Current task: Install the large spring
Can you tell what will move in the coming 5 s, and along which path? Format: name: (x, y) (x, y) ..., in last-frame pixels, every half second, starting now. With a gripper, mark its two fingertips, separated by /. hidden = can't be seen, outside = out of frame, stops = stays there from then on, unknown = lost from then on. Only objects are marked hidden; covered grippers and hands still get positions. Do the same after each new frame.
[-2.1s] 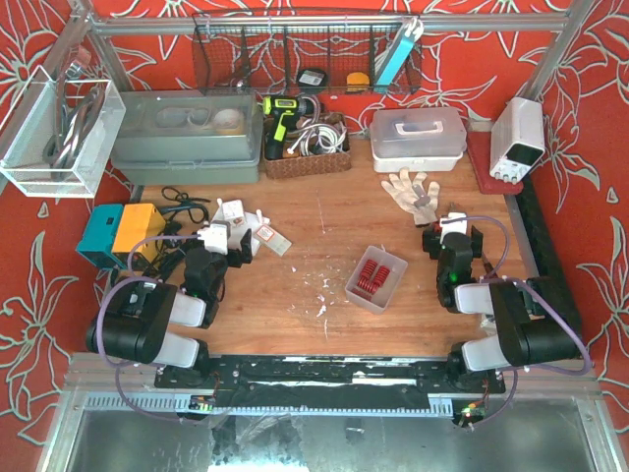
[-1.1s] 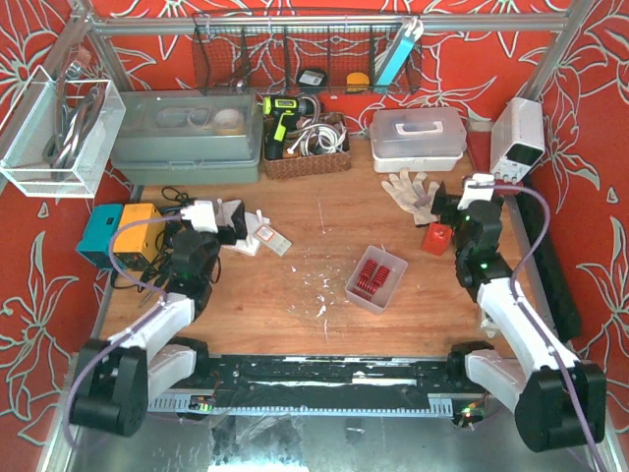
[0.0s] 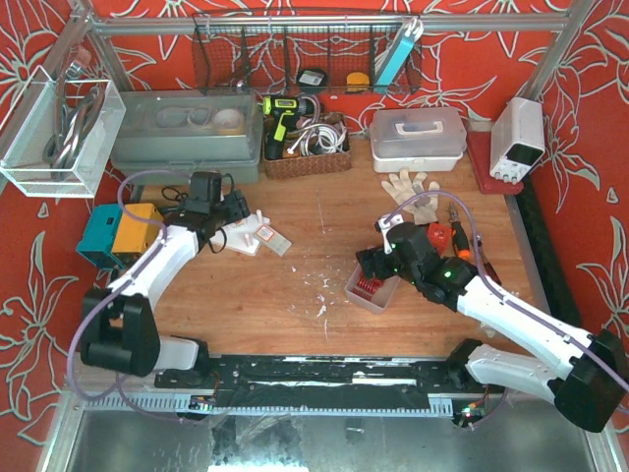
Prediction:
small white box: hidden hidden hidden hidden hidden (291, 193) hidden hidden (322, 189) stops
robot's left gripper: (218, 210)/(244, 200) (221, 216)/(245, 208) (223, 215)/(248, 208) (225, 217)/(245, 211) (234, 193)/(255, 188) (280, 199)/(300, 198) (305, 198)/(324, 198) (295, 193)/(328, 194) (273, 210)/(301, 198) (272, 239)/(292, 222) (271, 243)/(291, 226)
robot's right gripper: (358, 254)/(393, 241) (355, 250)/(390, 236) (355, 250)/(391, 235) (357, 247)/(393, 233) (359, 248)/(395, 234) (362, 246)/(399, 233) stops

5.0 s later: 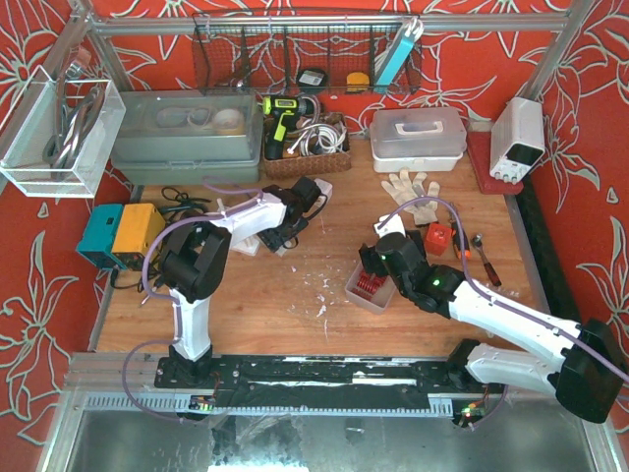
flat labelled plastic case: (272, 239) (272, 239) hidden hidden (310, 226) hidden hidden hidden (295, 201) stops
robot's left gripper: (270, 243)/(291, 226) (265, 249)/(287, 229) (268, 254)/(287, 236) (272, 250)/(284, 240) (294, 226)/(310, 219) (288, 214)/(304, 211) (285, 208)/(308, 205) (271, 198)/(305, 193) (270, 236)/(300, 237) (266, 233)/(297, 237) (263, 230)/(294, 233)
robot's right gripper: (365, 245)/(401, 232) (365, 246)/(401, 233) (365, 245)/(401, 233) (366, 244)/(403, 232) (367, 244)/(404, 231) (368, 241)/(406, 229) (368, 243)/(405, 230) (365, 250)/(402, 242) (378, 256)/(398, 258) (377, 264)/(391, 267) (376, 270)/(388, 273)

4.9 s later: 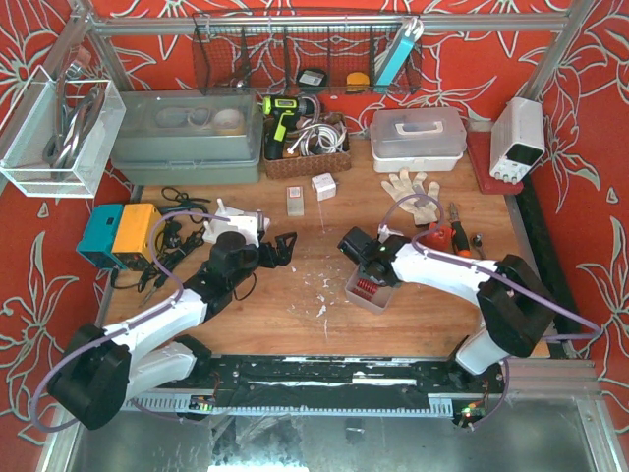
large red spring: hidden hidden hidden hidden (360, 250) (337, 257) (328, 258) (324, 258) (324, 257) hidden hidden
robot's left gripper: (264, 231)/(295, 234) (261, 230)/(292, 232) (259, 229)/(290, 232) (254, 233)/(286, 232) (285, 222)/(301, 223) (317, 242)/(329, 247) (325, 253)/(335, 258) (329, 257)/(334, 260) (318, 247)/(325, 249) (257, 195)/(268, 193) (218, 197)/(228, 194)
robot's right gripper: (376, 268)/(388, 271) (375, 276)/(387, 279) (375, 274)/(386, 276) (373, 251)/(384, 251) (355, 255)/(365, 250) (330, 263)/(338, 254) (325, 266)/(333, 256) (324, 266)/(332, 256) (320, 266)/(345, 241) (356, 251)/(394, 233) (365, 251)/(404, 237)

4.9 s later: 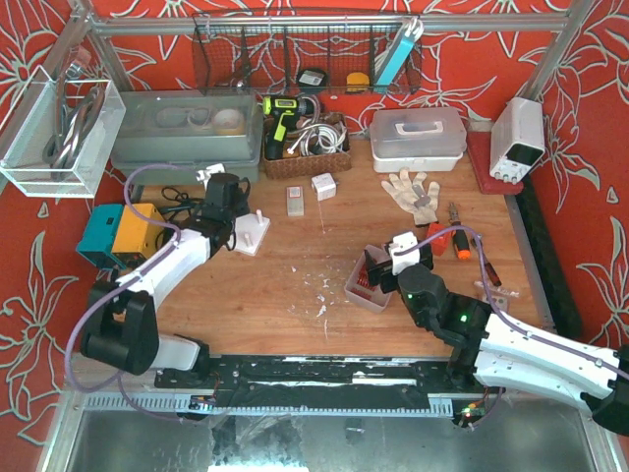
robot's left gripper: (223, 195)/(233, 192) (211, 192)/(220, 189) (212, 195)/(221, 192) (214, 197)/(224, 193) (208, 196)/(233, 186) (233, 211)/(263, 203) (266, 225)/(296, 228) stops
robot's right gripper: (366, 251)/(406, 237) (364, 252)/(403, 238) (365, 252)/(403, 238) (365, 251)/(403, 238) (365, 250)/(403, 238) (374, 250)/(402, 250) (371, 259)/(388, 263) (363, 266)/(378, 271) (363, 270)/(377, 274) (364, 269)/(375, 271) (364, 258)/(375, 259)

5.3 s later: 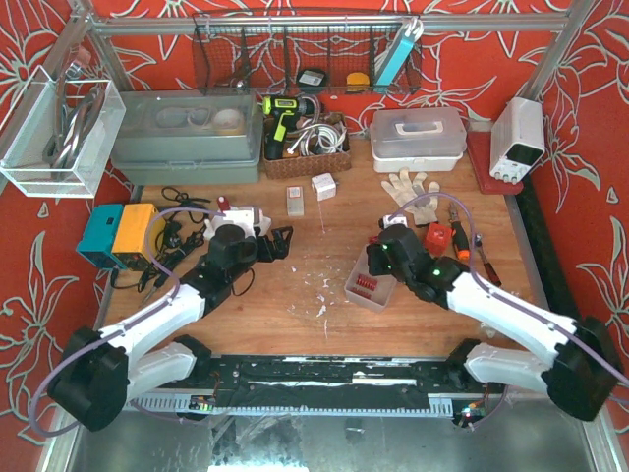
large red spring: (374, 244) (343, 258) (329, 262) (327, 262) (324, 262) (311, 249) hidden hidden hidden hidden hidden
robot's left gripper: (260, 229)/(291, 229) (290, 225)/(307, 229) (319, 253)/(331, 259) (321, 256)/(332, 262) (326, 258)/(331, 260) (317, 249)/(324, 251) (261, 208)/(272, 207) (207, 204)/(217, 200) (200, 215)/(210, 210) stops
robot's right gripper: (368, 249)/(379, 248) (339, 263)/(348, 255) (324, 266)/(332, 257) (324, 266)/(332, 256) (323, 267)/(331, 257) (320, 269)/(348, 242) (357, 253)/(394, 237) (358, 255)/(396, 241) stops

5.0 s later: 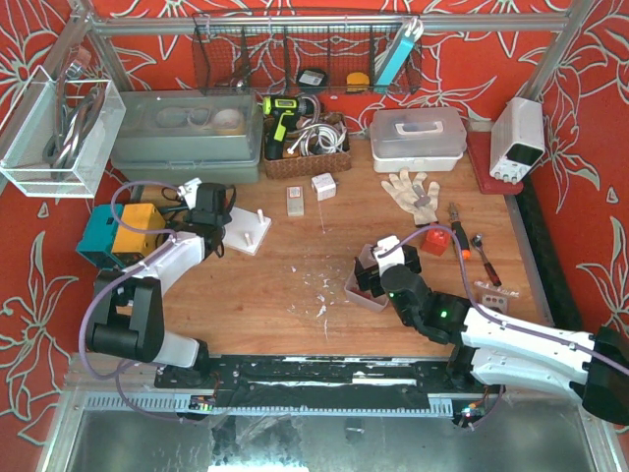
robot's left gripper: (200, 212)/(209, 207) (200, 214)/(209, 209) (200, 212)/(209, 207) (201, 213)/(211, 208) (202, 223)/(212, 219) (196, 226)/(222, 214) (244, 220)/(275, 214) (260, 236)/(289, 236) (256, 230)/(286, 231) (257, 230)/(286, 231) (252, 236)/(281, 234)
robot's right gripper: (357, 258)/(394, 243) (354, 258)/(391, 243) (354, 259)/(391, 243) (352, 259)/(388, 243) (352, 259)/(388, 243) (353, 258)/(390, 243) (364, 262)/(385, 255) (370, 276)/(382, 268) (366, 288)/(377, 279) (367, 287)/(375, 280) (367, 279)/(376, 272)

